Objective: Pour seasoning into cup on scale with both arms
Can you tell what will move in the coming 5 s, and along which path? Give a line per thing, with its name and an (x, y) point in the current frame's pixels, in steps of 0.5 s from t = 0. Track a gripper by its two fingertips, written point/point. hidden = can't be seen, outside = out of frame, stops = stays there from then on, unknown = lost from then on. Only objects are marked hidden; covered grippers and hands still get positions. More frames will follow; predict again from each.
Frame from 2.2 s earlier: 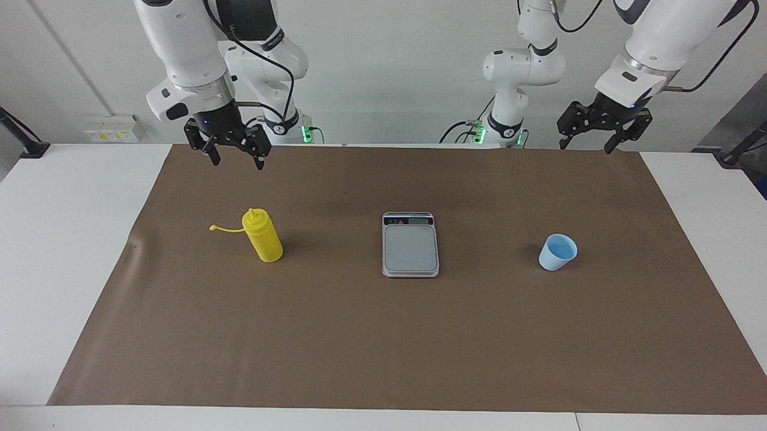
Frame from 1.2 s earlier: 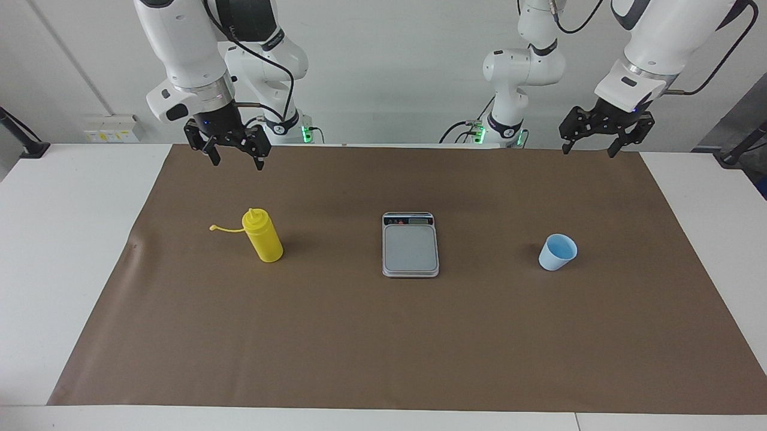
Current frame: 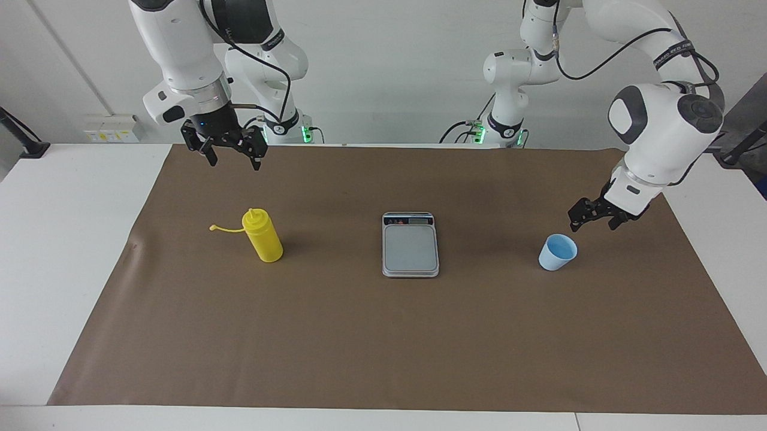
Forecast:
light blue cup: (557, 253) (557, 253) (557, 253) (557, 253) (558, 252) (552, 242) (515, 233) (452, 232) (426, 236) (415, 238) (414, 239)
robot's left gripper: (577, 228)/(612, 226) (566, 241)/(598, 238) (560, 249)/(591, 244) (558, 252)/(584, 248) (568, 253)/(569, 252) (574, 242)/(575, 242) (521, 231)/(522, 231) (461, 231)/(462, 231) (436, 235)/(438, 235) (425, 236)/(427, 236) (424, 237)/(425, 237)

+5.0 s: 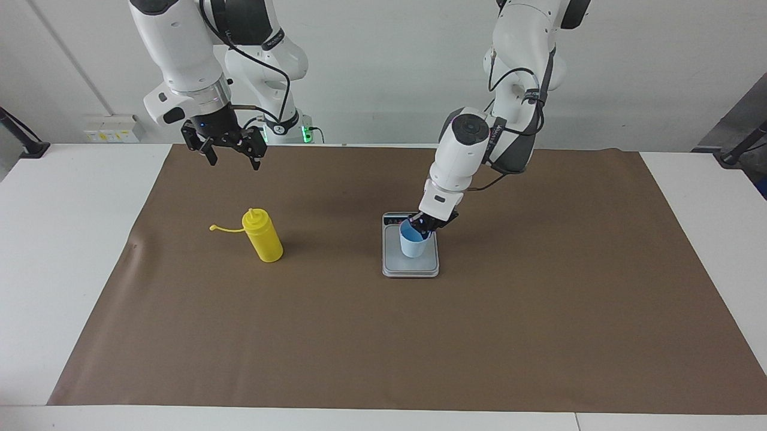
robot's left gripper: (424, 238)/(425, 237) (414, 240)/(437, 234) (430, 228)/(462, 221) (486, 213)/(521, 208) (534, 196)/(570, 194) (553, 180)/(593, 180) (567, 174)/(607, 174) (563, 175)/(603, 176) (567, 159)/(609, 160) stops
robot's right gripper: (216, 163)/(256, 167) (216, 163)/(256, 167) (216, 163)/(256, 167) (207, 167)/(247, 168) (195, 185)/(233, 174) (197, 205)/(230, 185) (211, 226)/(237, 201) (226, 242)/(248, 215) (249, 249)/(268, 223) (266, 254)/(283, 227) (273, 254)/(284, 236)

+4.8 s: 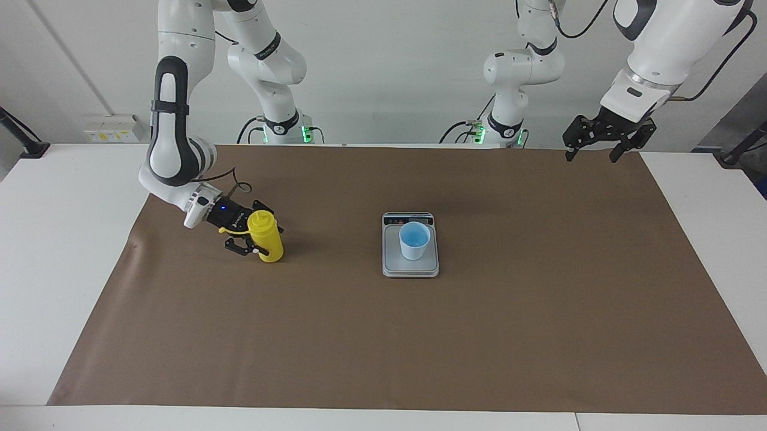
yellow squeeze bottle: (265, 236) (266, 237) (277, 231) (302, 224) (320, 225) (357, 233) (362, 241) stops
robot's right gripper: (269, 254)/(283, 233) (276, 255)/(287, 236) (289, 246)/(297, 229) (311, 243)/(321, 227) (350, 242)/(357, 228) (361, 251)/(361, 239) (359, 259)/(358, 248) stops

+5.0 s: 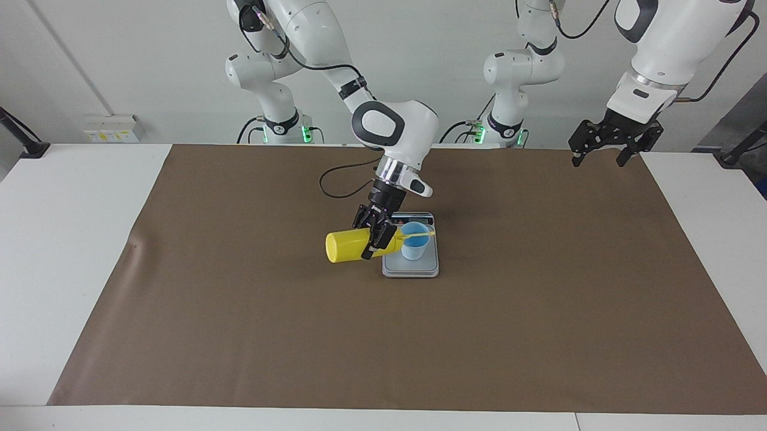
yellow squeeze bottle: (366, 243) (361, 244) (358, 242) (359, 234) (356, 229) (343, 220) (318, 209) (288, 205) (267, 205) (259, 221) (260, 234)
robot's right gripper: (365, 260)/(356, 252) (361, 262)/(353, 253) (354, 260)/(351, 250) (354, 249)/(354, 239) (347, 247)/(353, 236) (340, 240)/(349, 228) (315, 227)/(327, 212) (284, 225)/(297, 208) (265, 229)/(278, 212) (264, 248)/(276, 234) (267, 253)/(279, 238)

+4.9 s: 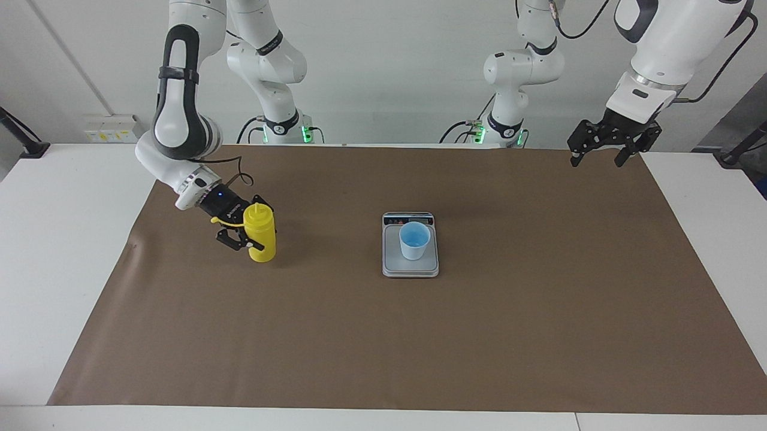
robot's right gripper: (267, 251)/(280, 236) (268, 256)/(280, 242) (258, 259)/(279, 233) (239, 248)/(256, 223) (208, 232)/(228, 205) (207, 210)/(236, 186) (219, 195)/(257, 181) (211, 183)/(254, 179) (210, 169)/(254, 169) (215, 167)/(257, 167) (217, 165)/(258, 168)

